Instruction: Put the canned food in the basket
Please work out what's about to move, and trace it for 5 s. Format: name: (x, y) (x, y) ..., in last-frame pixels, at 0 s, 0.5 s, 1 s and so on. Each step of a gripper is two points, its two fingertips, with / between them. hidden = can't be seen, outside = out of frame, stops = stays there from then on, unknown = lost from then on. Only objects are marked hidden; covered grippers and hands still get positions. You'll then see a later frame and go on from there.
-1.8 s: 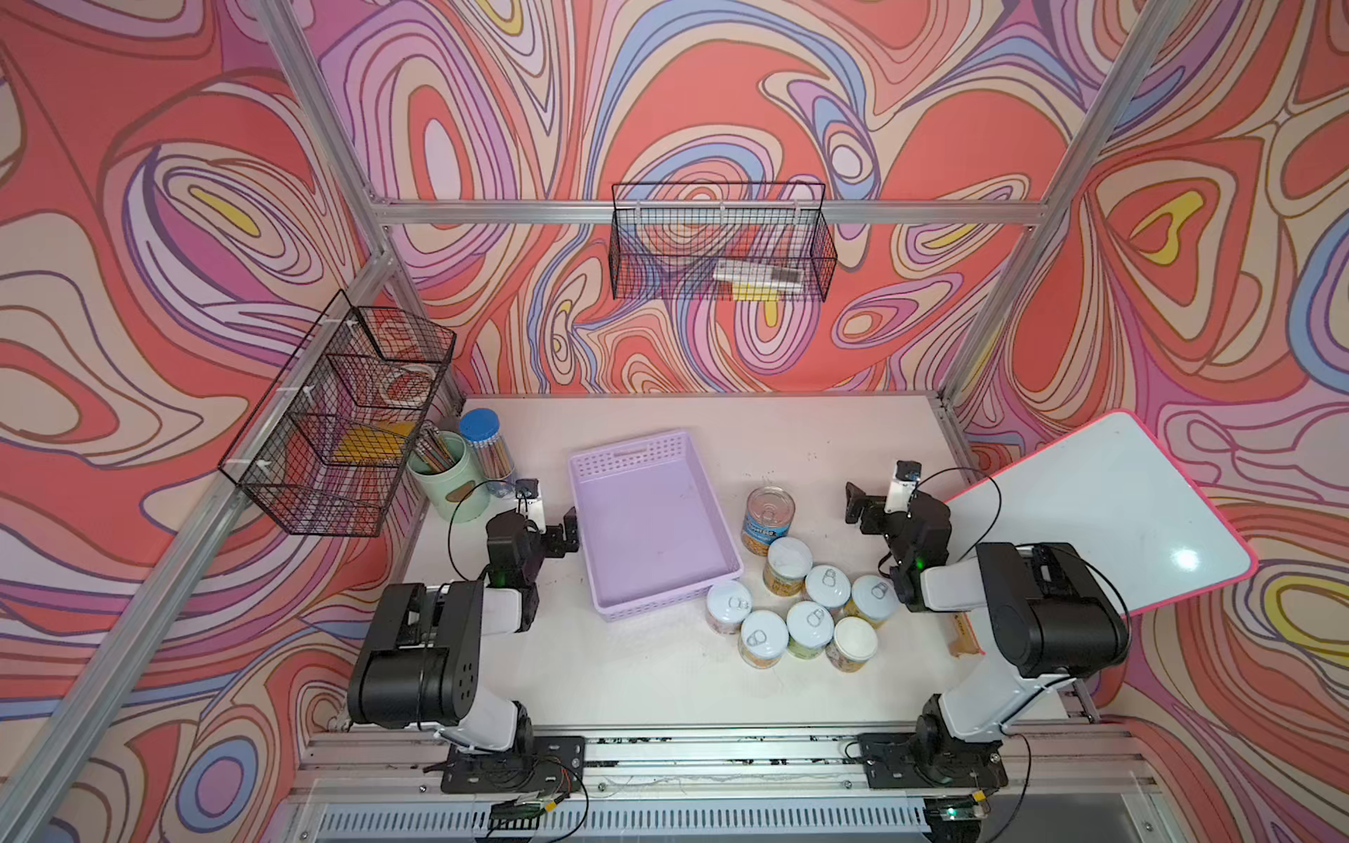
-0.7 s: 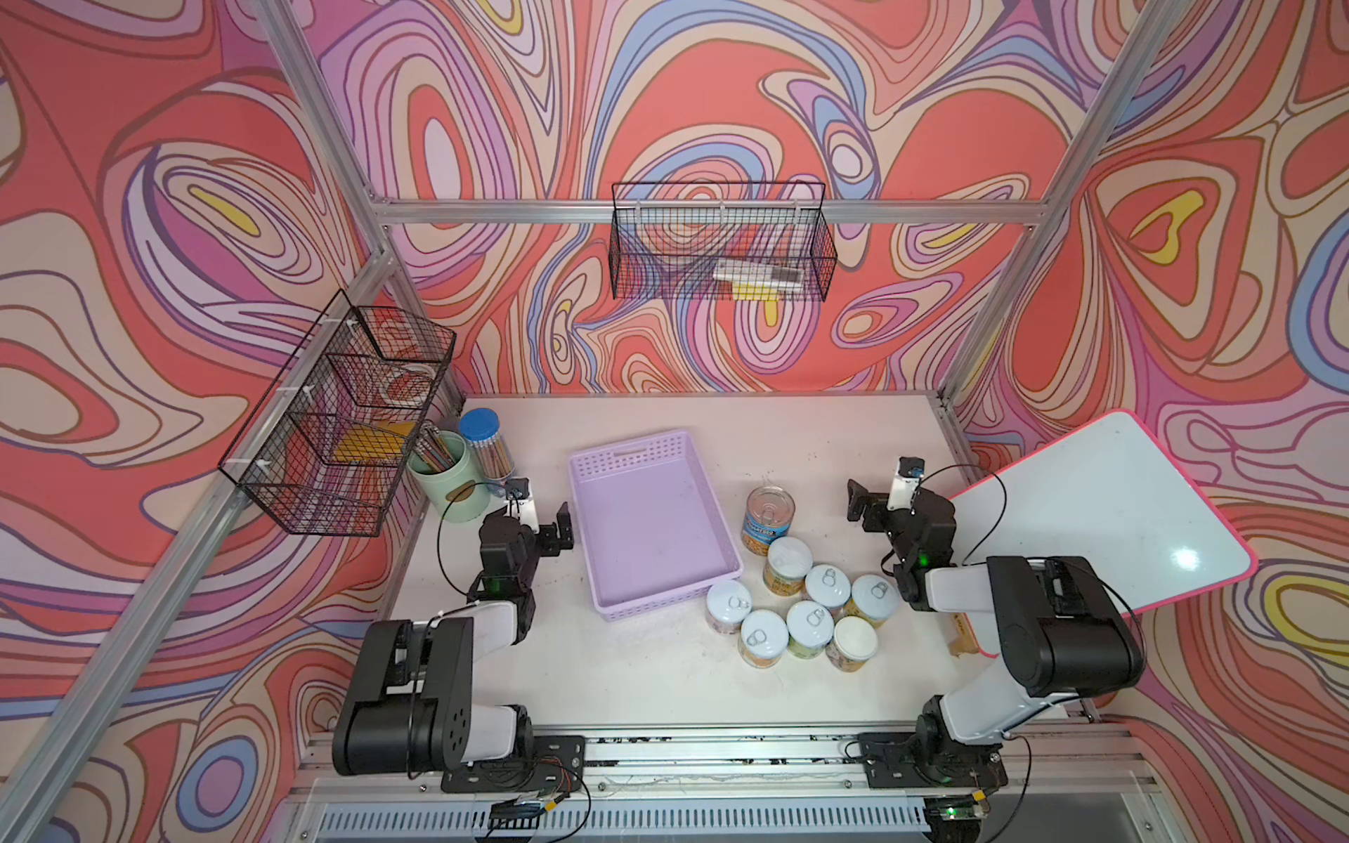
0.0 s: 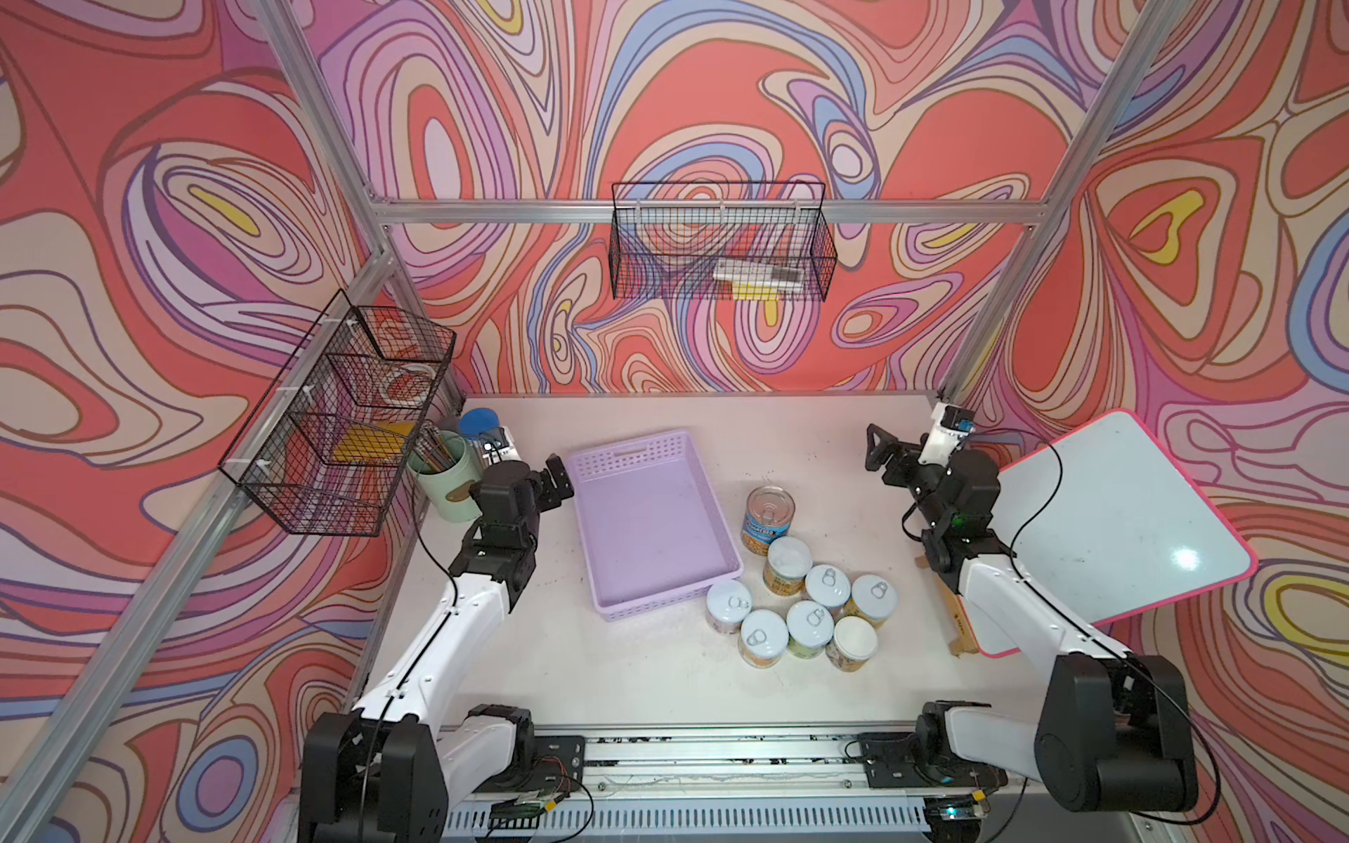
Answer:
large blue-label can: (767, 518) (767, 518) (767, 518) (767, 518) (767, 518) (767, 518) (767, 518) (767, 518) (769, 507) (766, 490) (732, 469)
robot's left gripper: (500, 474)/(555, 457) (530, 497)/(584, 477) (568, 522)/(624, 512) (648, 528)/(700, 528) (672, 522)/(720, 519) (672, 523)/(719, 519) (671, 525)/(718, 521) (667, 526)/(715, 521) (629, 513)/(677, 502) (594, 516)/(642, 500) (558, 537)/(604, 513)
robot's right gripper: (871, 428)/(919, 437) (841, 427)/(882, 443) (770, 468)/(813, 471) (745, 490)/(792, 485) (744, 508)/(792, 497) (746, 517)/(795, 504) (747, 515)/(790, 504) (747, 515)/(790, 504) (753, 514)/(796, 503) (750, 482)/(795, 471) (713, 461)/(758, 446)

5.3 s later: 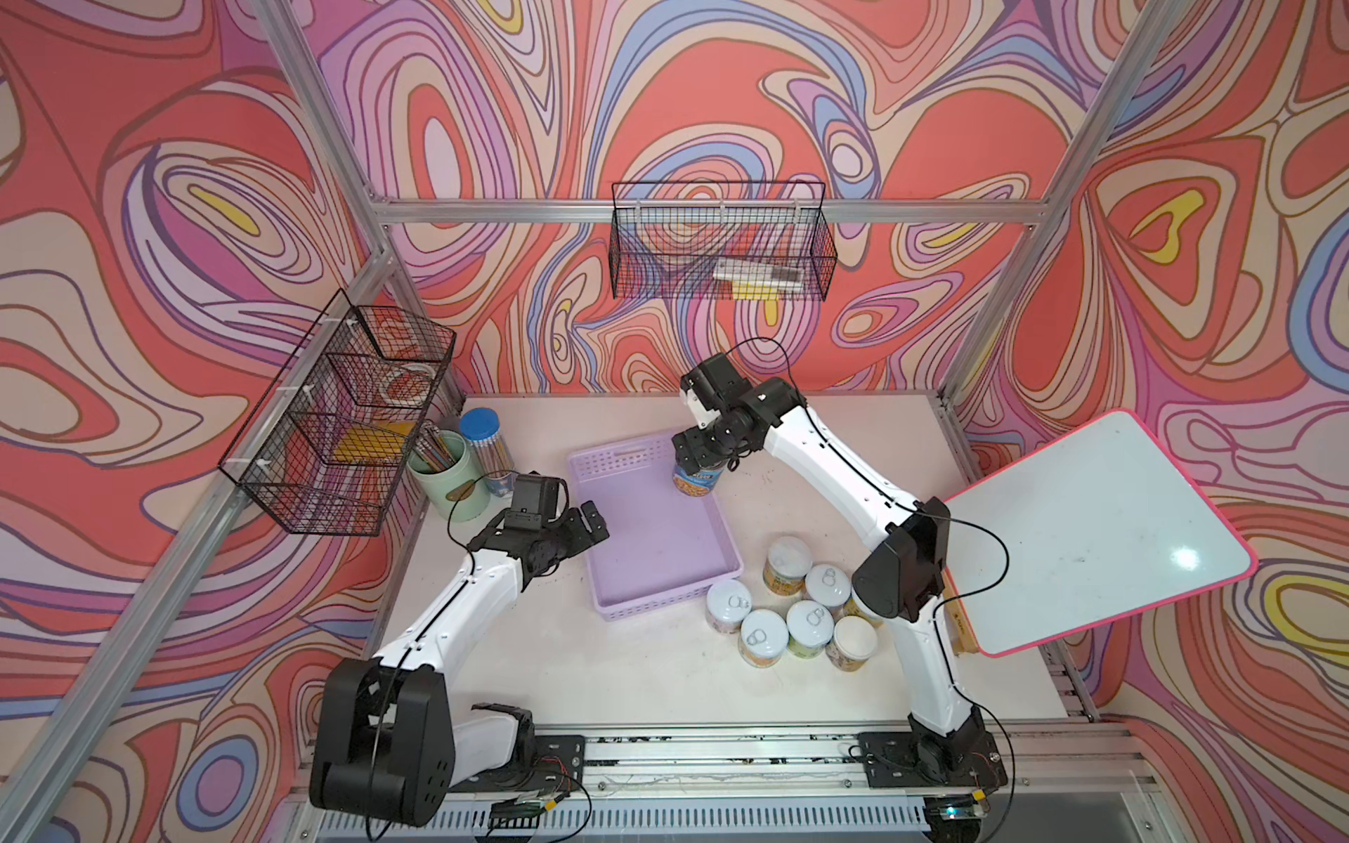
purple plastic basket: (653, 523) (655, 523) (683, 516) (696, 505) (698, 495) stops
large blue-label can: (698, 464) (674, 459) (687, 453) (706, 446) (727, 441) (734, 443) stops
robot's left gripper: (558, 548)/(603, 523) (579, 527)/(619, 508) (614, 519)/(646, 509) (632, 519)/(662, 513) (633, 521)/(662, 515) (631, 527)/(660, 521) (629, 530)/(659, 524) (635, 535)/(666, 530) (624, 545)/(666, 541) (638, 551)/(688, 561) (692, 561)/(745, 578)
robot's right gripper: (682, 460)/(723, 443) (660, 458)/(698, 440) (668, 457)/(704, 436) (685, 450)/(721, 429) (712, 444)/(749, 427) (719, 443)/(757, 428) (721, 437)/(765, 423) (717, 433)/(763, 420) (733, 442)/(782, 432) (766, 502)/(819, 492) (791, 571)/(846, 563)

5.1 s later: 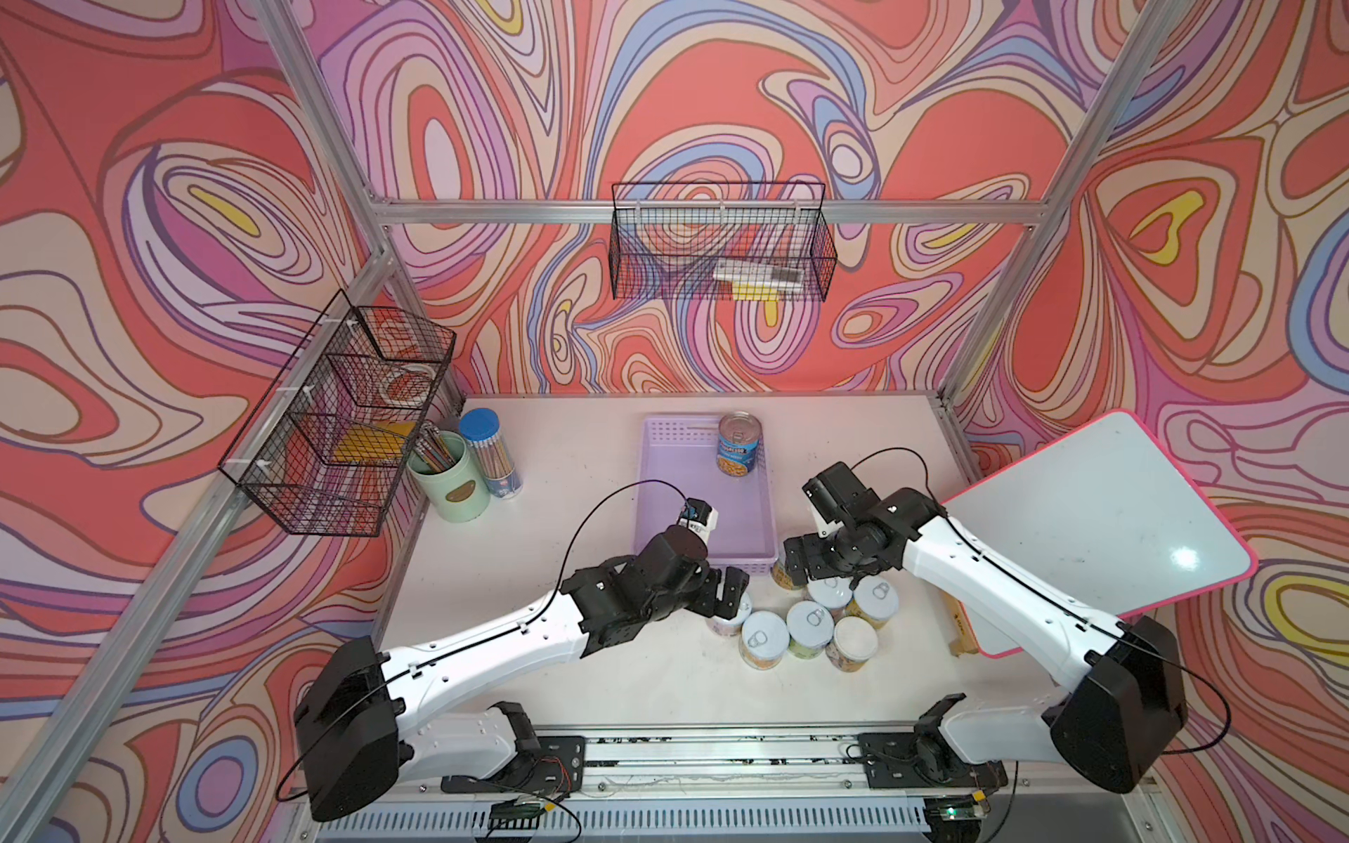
small yellow-label can: (795, 561) (794, 561) (790, 561) (789, 559) (788, 558) (790, 557) (797, 546) (796, 522) (768, 494) (733, 471) (705, 455)
robot's left gripper: (694, 562)/(747, 579) (687, 555)/(741, 566) (670, 554)/(721, 558) (675, 553)/(725, 558) (678, 556)/(727, 560) (678, 557)/(728, 561) (692, 541)/(741, 547) (692, 533)/(741, 537) (664, 525)/(713, 523) (634, 522)/(680, 515) (615, 522)/(662, 513)
robot's right gripper: (790, 570)/(844, 562) (778, 570)/(827, 555) (772, 575)/(817, 551) (773, 567)/(816, 544) (770, 558)/(808, 539) (771, 559)/(806, 542) (779, 537)/(817, 521) (786, 522)/(827, 507) (751, 491)/(790, 474) (707, 463)/(742, 444) (688, 461)/(717, 438)

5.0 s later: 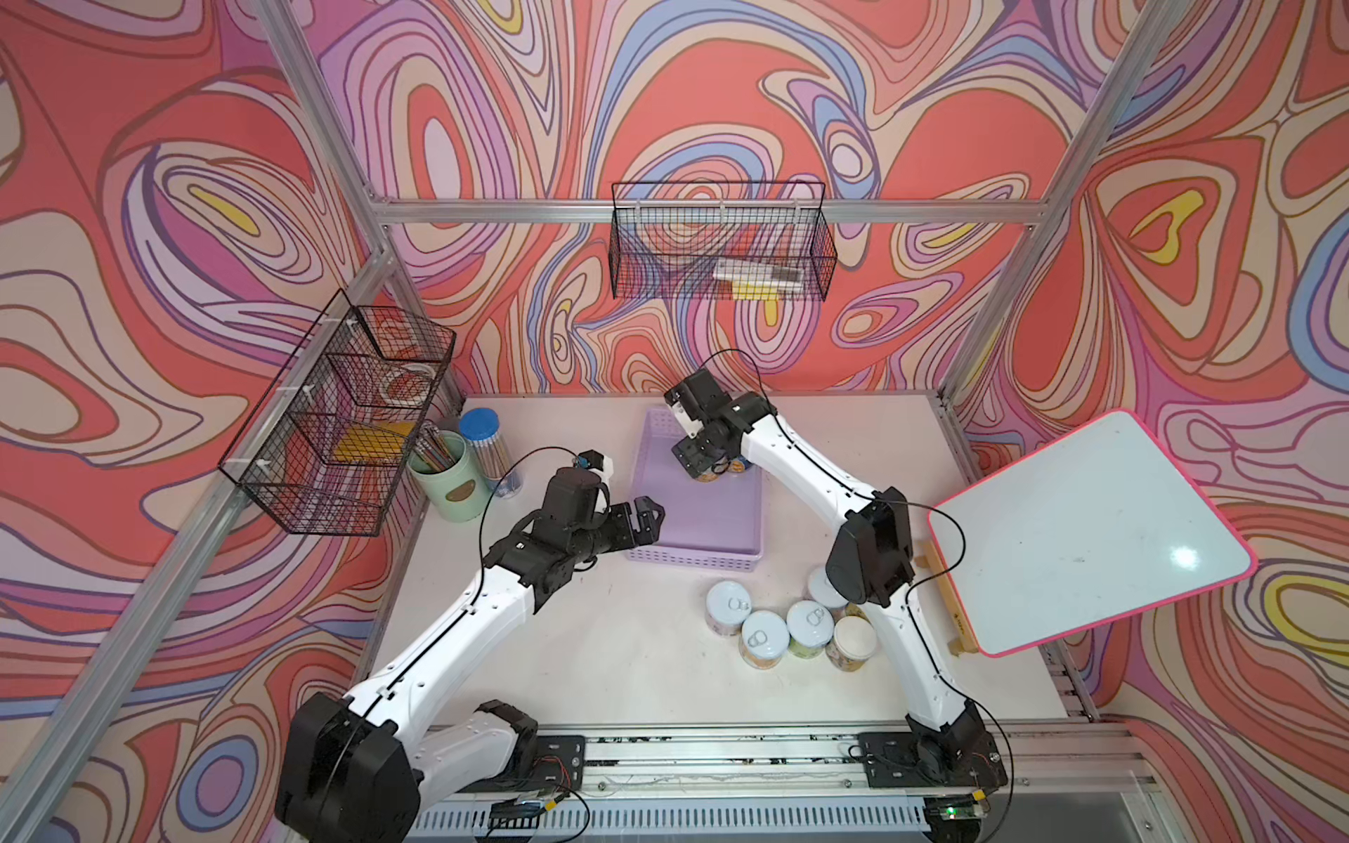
robot's left gripper: (615, 522)/(662, 512) (613, 529)/(660, 519) (612, 533)/(660, 523) (610, 535)/(658, 525) (601, 523)/(651, 514) (611, 515)/(659, 510) (641, 535)/(675, 533) (649, 559)/(691, 559) (650, 548)/(702, 555) (636, 592)/(688, 594) (612, 606)/(656, 592)
robot's right gripper: (688, 461)/(718, 438) (680, 453)/(707, 429) (681, 447)/(710, 419) (677, 444)/(710, 413) (684, 443)/(729, 421) (727, 500)/(769, 492) (745, 515)/(775, 511) (765, 541)/(799, 536) (790, 547)/(831, 545) (740, 600)/(787, 585) (711, 611)/(759, 588)

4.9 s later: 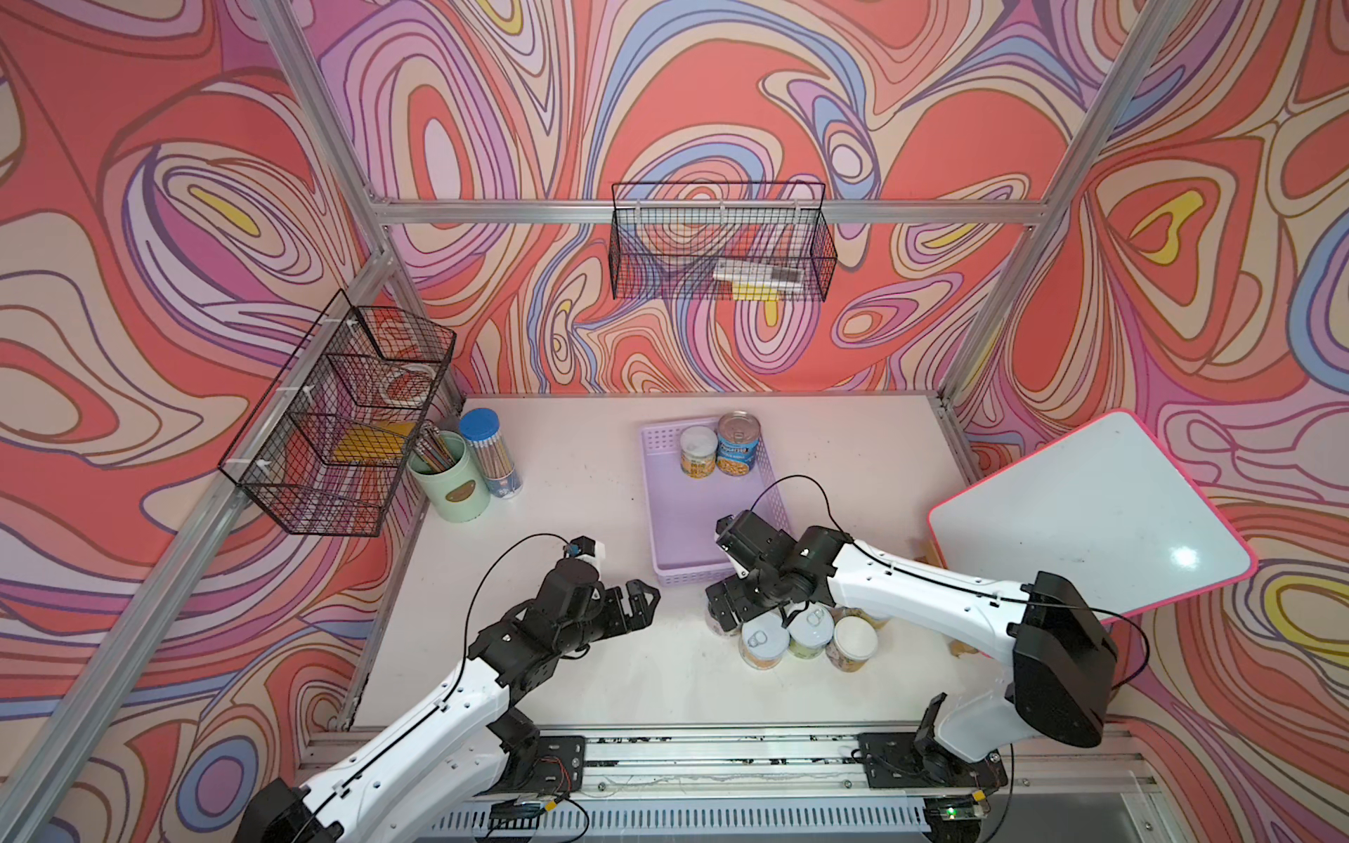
small pink-label can: (727, 607) (727, 607) (727, 607) (728, 603) (730, 595) (731, 586) (702, 544) (681, 499) (675, 481) (671, 470) (667, 465)
robot's left gripper: (613, 607)/(658, 594) (612, 603)/(653, 587) (613, 604)/(654, 589) (616, 603)/(658, 588) (621, 587)/(663, 575) (623, 570)/(666, 560) (610, 553)/(653, 538) (591, 521)/(632, 501) (584, 508)/(621, 484) stops
robot's right gripper: (714, 612)/(762, 589) (701, 616)/(747, 589) (706, 618)/(751, 593) (708, 618)/(745, 598) (707, 607)/(745, 588) (708, 591)/(746, 572) (681, 544)/(718, 522) (664, 503)/(696, 480) (660, 487)/(686, 461) (655, 476)/(677, 448) (653, 470)/(676, 438)

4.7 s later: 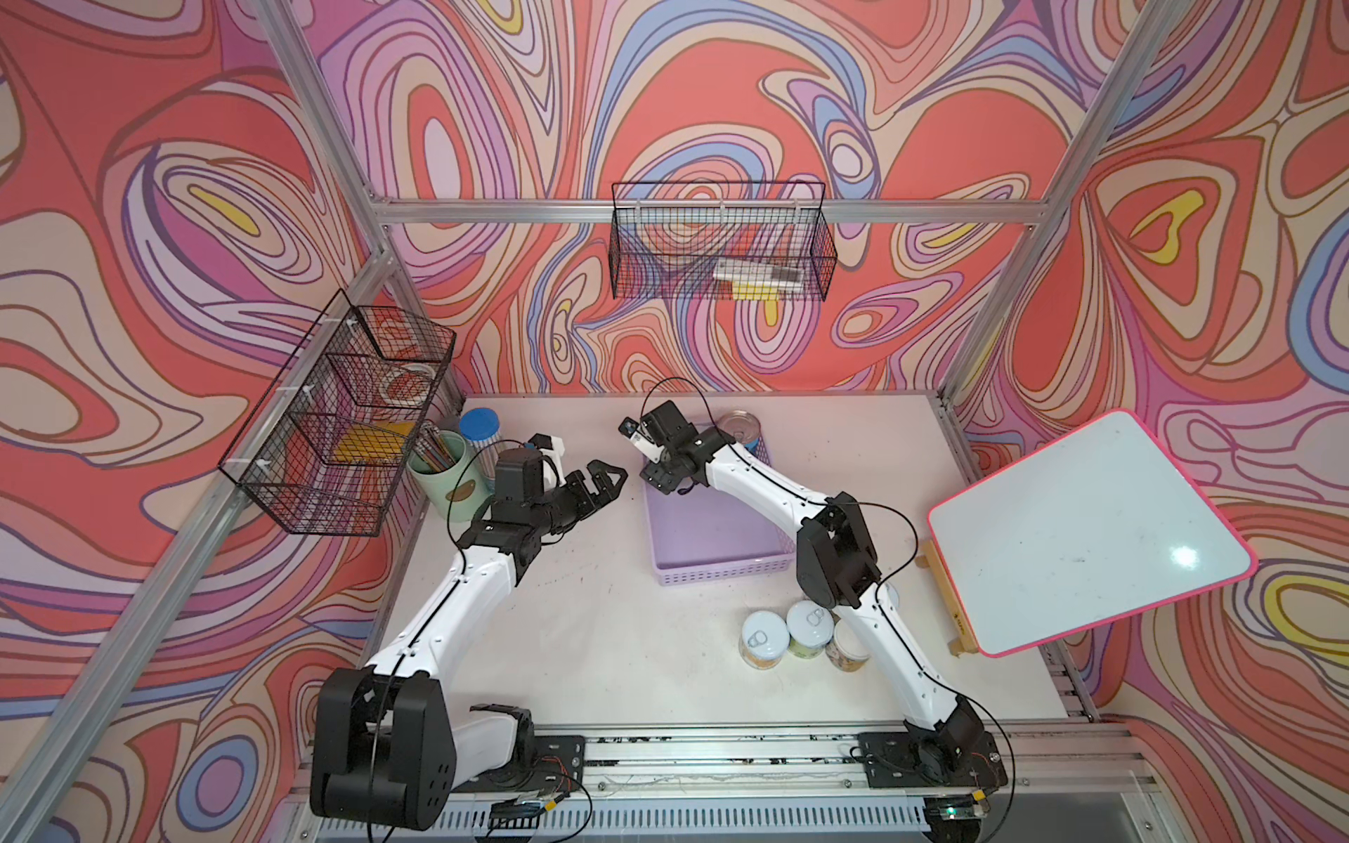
robot's left gripper: (591, 499)/(625, 474) (589, 500)/(624, 476) (579, 506)/(617, 484) (590, 518)/(636, 504) (629, 518)/(678, 517) (669, 551)/(718, 566) (670, 596)/(718, 611) (654, 609)/(699, 620) stops
robot's right gripper: (654, 474)/(675, 446) (652, 468)/(679, 431) (649, 475)/(678, 438) (662, 475)/(701, 443) (707, 517)/(753, 494) (741, 555)/(791, 546) (745, 615)/(790, 598) (738, 637)/(779, 609) (737, 646)/(777, 616) (739, 659)/(778, 626) (745, 658)/(778, 629)

